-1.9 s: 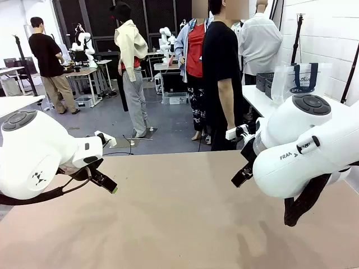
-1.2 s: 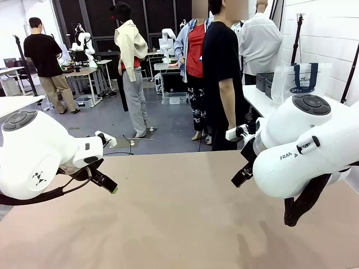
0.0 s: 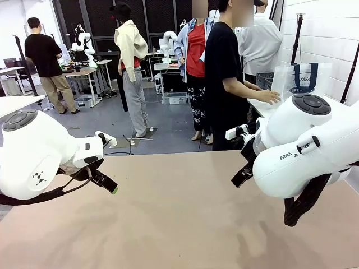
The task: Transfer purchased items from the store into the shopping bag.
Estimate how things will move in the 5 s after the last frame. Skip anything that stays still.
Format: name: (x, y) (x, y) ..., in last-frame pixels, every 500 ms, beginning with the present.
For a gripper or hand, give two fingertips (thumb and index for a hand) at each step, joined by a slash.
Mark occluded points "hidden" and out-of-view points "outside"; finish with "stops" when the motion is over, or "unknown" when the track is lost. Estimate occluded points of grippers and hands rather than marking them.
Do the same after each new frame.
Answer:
translucent white shopping bag with navy handles: (301, 86) (301, 85) (295, 85) (282, 84) (253, 97) (215, 110) (193, 132) (179, 153) (176, 162) (175, 167) (175, 167)
hand on the left: (279, 94)/(280, 99) (277, 91)/(278, 97) (270, 86)/(271, 90) (250, 88)/(250, 93) (224, 94)/(225, 100) (203, 104)/(203, 110) (190, 115)/(189, 124) (173, 129)/(171, 140) (168, 141)/(166, 151) (163, 152)/(159, 163) (190, 129)/(181, 138)
hand on the right: (261, 89)/(267, 91) (268, 89)/(274, 92) (268, 87)/(274, 92) outside outside (226, 119)/(223, 130) (212, 143)/(214, 159) (201, 159)/(204, 175) (201, 167)/(205, 174) (199, 138)/(208, 162) (227, 132)/(234, 139)
robot's left gripper: (116, 191)/(98, 180) (116, 191)/(98, 180) (116, 191)/(98, 180) (116, 191)/(98, 180) (116, 191)/(98, 180) (116, 191)/(98, 180) (116, 191)/(98, 180) (116, 191)/(98, 180) (116, 191)/(98, 181) (120, 189)/(102, 180) (117, 160)/(98, 156)
robot's right gripper: (255, 170)/(236, 184) (255, 170)/(236, 184) (255, 170)/(236, 184) (255, 170)/(236, 184) (255, 170)/(236, 184) (255, 170)/(236, 184) (255, 170)/(236, 184) (255, 170)/(236, 184) (254, 171)/(235, 184) (249, 173)/(229, 183) (257, 149)/(236, 156)

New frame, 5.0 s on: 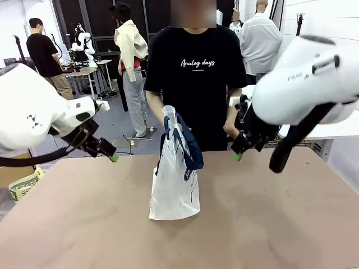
dark gray plastic basket: hidden (289, 89) (289, 89) (289, 89) (289, 89) (289, 89) (289, 89) (289, 89) (289, 89) (287, 81) (282, 78)
brown spiral notebook: hidden hidden hidden (286, 91) (286, 91) (286, 91) (286, 91) (286, 91) (286, 91) (285, 84) (281, 82)
hand on the left: (190, 129)/(181, 138) (171, 135)/(167, 145) (171, 137)/(167, 146) (170, 137)/(166, 146) (185, 141)/(181, 149) (222, 138)/(217, 145) (245, 139)/(239, 145) (246, 143)/(240, 147) (247, 139)/(242, 145) (249, 134)/(245, 139) (260, 100)/(259, 108)
hand on the right: (227, 132)/(234, 139) (237, 140)/(243, 149) (237, 142)/(242, 150) (226, 137)/(229, 144) (220, 110)/(224, 116) (240, 97)/(241, 104) (259, 85)/(258, 94) (271, 80)/(270, 91) (272, 81)/(271, 92) (268, 75)/(268, 86) (260, 72)/(260, 80)
robot's left gripper: (117, 160)/(98, 156) (127, 139)/(108, 137) (128, 141)/(109, 140) (136, 130)/(112, 134) (143, 124)/(119, 130) (154, 119)/(130, 129) (161, 118)/(136, 130) (169, 122)/(143, 134) (171, 129)/(145, 141) (172, 135)/(146, 146) (170, 138)/(144, 149)
robot's right gripper: (257, 149)/(236, 156) (255, 125)/(232, 129) (252, 124)/(228, 128) (239, 107)/(213, 108) (233, 103)/(207, 105) (213, 105)/(188, 106) (199, 109)/(174, 109) (198, 114)/(172, 113) (198, 120)/(172, 120) (198, 125)/(172, 125) (199, 130)/(173, 131)

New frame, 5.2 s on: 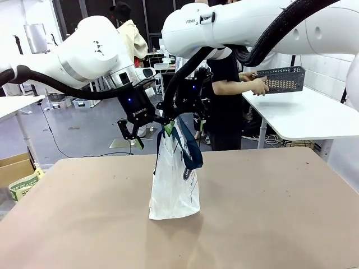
translucent white shopping bag with navy handles: (174, 167) (174, 166) (173, 165) (171, 163) (169, 160) (169, 157) (169, 160) stops
dark gray plastic basket: (279, 80) (278, 89) (284, 97) (281, 110) (270, 128) (271, 151) (278, 169) (282, 179) stops
brown spiral notebook: (278, 84) (275, 94) (279, 101) (275, 113) (265, 128) (262, 150) (269, 169) (271, 179) (271, 179) (266, 174) (261, 140)
black stapler: hidden hidden hidden hidden hidden hidden (286, 166) (289, 174) stops
white marker with blue cap: hidden hidden hidden hidden hidden hidden (285, 191) (290, 201) stops
yellow utility knife: hidden hidden hidden hidden hidden hidden (293, 173) (298, 183) stops
hand on the left: (266, 79)/(269, 90) (256, 80)/(265, 93) (255, 84)/(263, 99) (249, 91)/(254, 108) (241, 103)/(240, 119) (242, 117)/(238, 137) (241, 132)/(240, 151) (246, 138)/(238, 149) (284, 160)/(277, 180) (260, 157)/(258, 165) (247, 126)/(248, 138)
hand on the right: (256, 73)/(256, 79) (255, 77)/(255, 83) (260, 81)/(260, 87) (260, 90)/(262, 97) (256, 105)/(260, 113) (260, 119)/(266, 129) (259, 132)/(266, 142) (260, 138)/(266, 149) (249, 119)/(257, 128) (277, 146)/(290, 155) (274, 165)/(295, 173)
robot's left gripper: (170, 138)/(145, 148) (167, 143)/(150, 150) (159, 147)/(155, 148) (140, 150)/(140, 150) (129, 155)/(129, 155) (120, 153)/(120, 153) (120, 157)/(120, 157) (123, 158)/(123, 158) stops
robot's right gripper: (199, 131)/(173, 131) (195, 132)/(177, 133) (188, 135)/(184, 135) (200, 134)/(199, 134) (213, 137)/(212, 137) (220, 135)/(220, 135) stops

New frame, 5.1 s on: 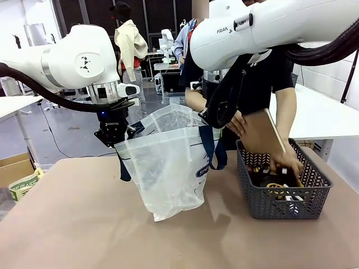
brown spiral notebook: (260, 133) (229, 116) (197, 98) (170, 88) (166, 108) (170, 126) (171, 145) (171, 164) (171, 172) stops
black stapler: (287, 176) (280, 174) (273, 171) (272, 157) (266, 105) (251, 94) hidden hidden hidden (169, 118) hidden
hand on the left: (245, 120)/(246, 132) (215, 102)/(214, 111) (186, 83)/(182, 90) (160, 72)/(153, 76) (160, 85)/(148, 94) (160, 101)/(152, 109) (161, 102)/(155, 108) (164, 97)/(159, 104) (165, 94)/(161, 101) (165, 92)/(163, 99) (174, 98)/(171, 105)
hand on the right: (274, 169)/(296, 176) (269, 168)/(290, 175) (264, 167)/(283, 174) (263, 156)/(281, 161) (255, 109)/(272, 114) (243, 99)/(253, 104) outside outside outside (159, 114)/(182, 127) (159, 128)/(173, 137)
robot's left gripper: (124, 158)/(123, 158) (124, 158)/(123, 158) (124, 158)/(123, 158) (124, 158)/(123, 158) (124, 158)/(123, 158) (126, 155)/(126, 155) (128, 151)/(127, 151) stops

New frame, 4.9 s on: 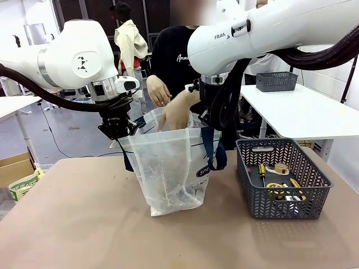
tan tape roll in packaging: (280, 169) (280, 169) hidden hidden (271, 163) hidden (270, 147) (255, 118) (218, 97) (181, 75) hidden
yellow tape roll: (275, 191) (275, 191) (275, 191) (275, 190) (276, 183) (275, 182) (280, 173) (287, 154) hidden hidden hidden
white marker with blue cap: (290, 201) (290, 201) (290, 201) (291, 199) (290, 192) (286, 187) (292, 177) (300, 160) hidden hidden hidden
yellow and black screwdriver: (263, 175) (263, 175) (263, 175) (259, 178) (256, 179) stops
hand on the left: (171, 96)/(168, 104) (188, 106)/(184, 113) (250, 123)/(251, 129) (267, 169)/(260, 174) (269, 166)/(264, 176) (267, 163)/(260, 173) (269, 145)/(261, 159) (254, 117)/(250, 131) (216, 96)/(217, 110) (178, 75)/(183, 89) (168, 78)/(175, 86)
hand on the right: (159, 128)/(173, 137) outside (262, 178)/(282, 187) (271, 187)/(284, 193) (273, 177)/(291, 188) (265, 176)/(288, 187) (271, 166)/(294, 179) (265, 141)/(280, 157) (224, 128)/(234, 141) (183, 115)/(187, 125) (198, 111)/(202, 118)

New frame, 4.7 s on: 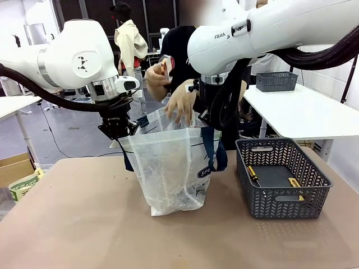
yellow utility knife: (297, 189) (297, 189) (297, 189) (291, 187) (289, 169) (287, 156) (288, 146) (289, 140) (291, 130) (291, 118) (271, 142)
yellow and black screwdriver: (255, 177) (255, 177) (255, 177) (255, 177) (257, 179) (266, 181) (269, 182) (272, 183) (273, 181) (268, 177) (265, 155)
pen with red cap: hidden hidden hidden hidden hidden hidden hidden hidden (266, 174) (266, 172) (270, 154)
hand on the left: (163, 67)/(170, 81) (172, 85)/(179, 89) (226, 120)/(229, 126) (262, 154)/(256, 166) (263, 171)/(254, 182) (265, 174)/(259, 182) (267, 175)/(262, 183) (270, 176)/(265, 184) (270, 176)/(265, 184) (266, 176)/(260, 182) (263, 152)/(259, 162)
hand on the right: (166, 110)/(169, 118) (220, 111)/(225, 118) (263, 153)/(276, 158) (279, 181)/(294, 186) (280, 167)/(293, 171) (278, 157)/(290, 160) (278, 149)/(289, 151) (280, 142)/(292, 144) (281, 133)/(294, 133) (280, 123)/(295, 120) (265, 141)/(275, 145)

